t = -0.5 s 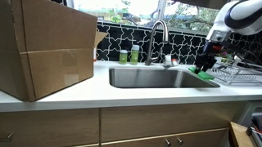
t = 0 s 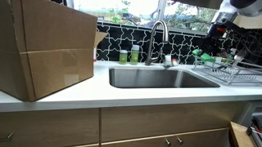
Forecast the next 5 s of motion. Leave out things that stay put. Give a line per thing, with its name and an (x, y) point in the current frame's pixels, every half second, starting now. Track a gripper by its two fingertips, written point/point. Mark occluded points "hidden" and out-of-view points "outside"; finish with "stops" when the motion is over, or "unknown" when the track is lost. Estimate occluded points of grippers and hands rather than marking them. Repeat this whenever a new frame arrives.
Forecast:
green sponge: (203, 56) (204, 49) (205, 42) (205, 42) (205, 42) (205, 42) (205, 42) (205, 40) (205, 37) (204, 39) (204, 44)
gripper: (203, 58)/(200, 57) (204, 46)/(202, 45) (203, 44)/(202, 43) (203, 44)/(202, 44) (203, 44)/(202, 43) (203, 44)/(202, 43) (203, 44)/(202, 43) (203, 43)/(202, 42) (203, 39)/(202, 39) (203, 41)/(202, 40) (203, 49)/(202, 49)

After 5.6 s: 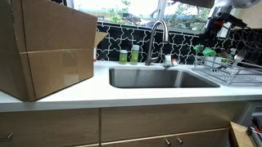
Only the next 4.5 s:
green sponge: (205, 51) (200, 60) (196, 72) (194, 83) (193, 87) (192, 90) stops
gripper: (203, 53)/(202, 53) (200, 59)/(199, 59) (193, 75)/(191, 75) (192, 87)/(191, 86) (194, 91)/(191, 90) (196, 90)/(186, 88) (197, 87)/(185, 85) (215, 60)/(203, 59) (230, 35)/(217, 33) (229, 36)/(216, 34)

